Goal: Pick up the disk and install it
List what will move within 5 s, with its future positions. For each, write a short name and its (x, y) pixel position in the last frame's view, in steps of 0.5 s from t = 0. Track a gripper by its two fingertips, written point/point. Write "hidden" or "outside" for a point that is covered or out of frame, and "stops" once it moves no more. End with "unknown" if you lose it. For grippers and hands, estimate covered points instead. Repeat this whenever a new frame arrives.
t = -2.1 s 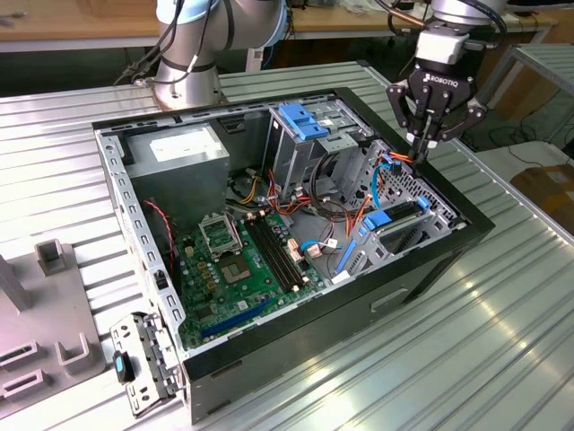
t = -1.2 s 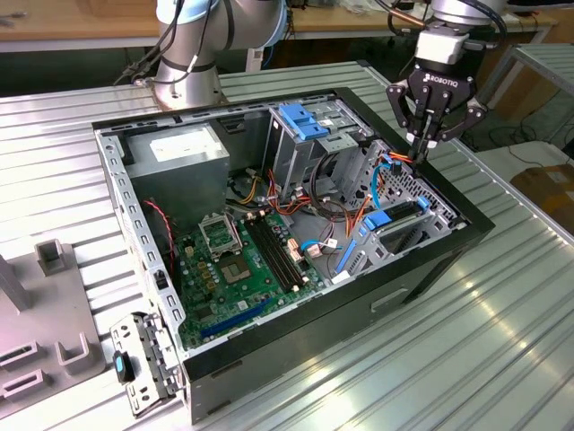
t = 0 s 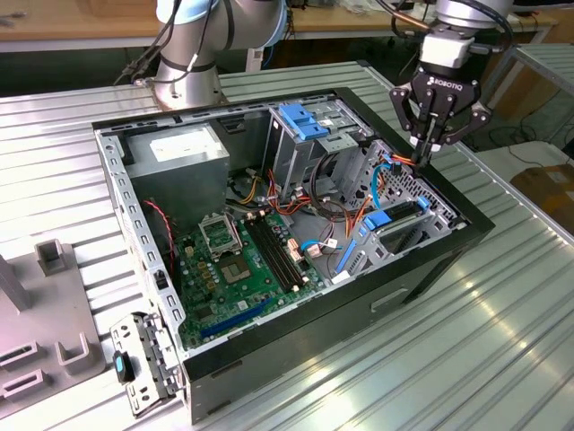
black SATA power plug with coloured wires: (417, 167) (418, 168) (419, 170) (419, 171) (418, 172) (418, 172) (417, 173) (416, 173) (416, 174) (417, 176) (415, 179)

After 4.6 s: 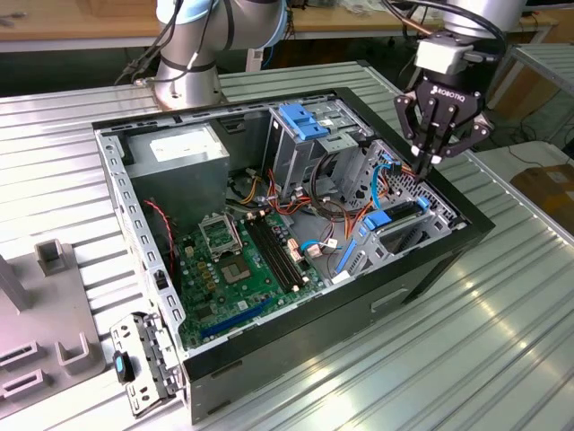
black SATA power plug with coloured wires: (417, 177) (415, 179) (413, 181) (411, 183) (409, 185) (407, 186) (407, 186) (407, 187) (408, 189) stops
gripper: (420, 169)/(424, 171) (414, 169)/(418, 171) (419, 177)/(423, 179) (413, 177)/(417, 179) (411, 179)/(415, 181) (412, 179)/(415, 181) (412, 179)/(415, 181) (411, 179)/(414, 182) (412, 181)/(415, 184) (409, 186)/(412, 189) (408, 189)/(411, 192)

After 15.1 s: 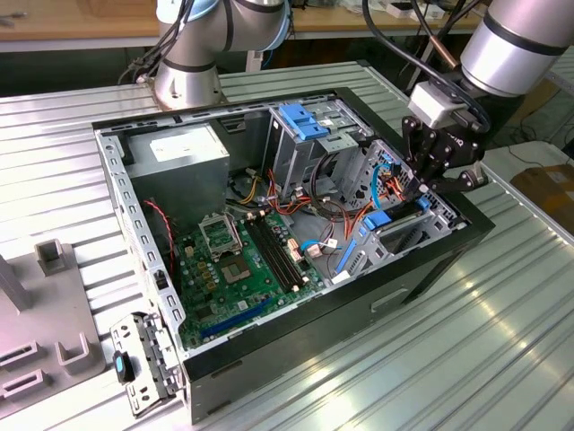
gripper: (413, 192)/(414, 193) (414, 193)/(414, 193) (414, 193)/(414, 193) (415, 191)/(415, 192) (417, 185)/(417, 186) (414, 176)/(415, 177) (406, 164)/(407, 164) (407, 162)/(407, 163) (404, 159)/(410, 165) (398, 155)/(411, 167) (397, 153)/(408, 165)

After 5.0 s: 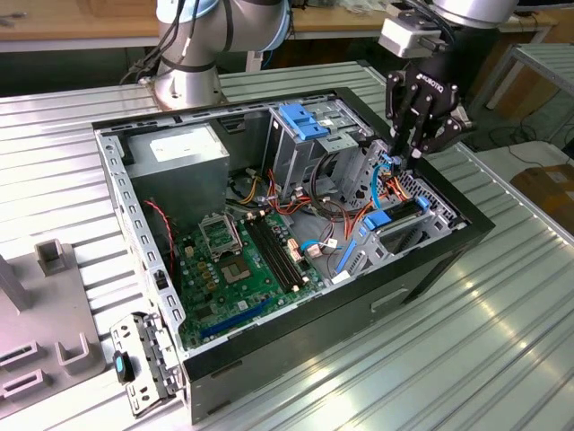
SATA data plug with blue cable: (396, 169) (394, 168) (393, 168) (393, 171) (394, 176) (395, 181) (396, 186) (397, 189) (399, 194) (399, 198) (398, 201)
gripper: (397, 153)/(408, 165) (389, 154)/(401, 166) (391, 157)/(403, 168) (396, 161)/(399, 164) (396, 162)/(399, 164) (404, 172)/(407, 175) (403, 180)/(406, 183) (404, 182)/(407, 185) (408, 187)/(411, 190) (405, 193)/(408, 196) (406, 193)/(409, 196)

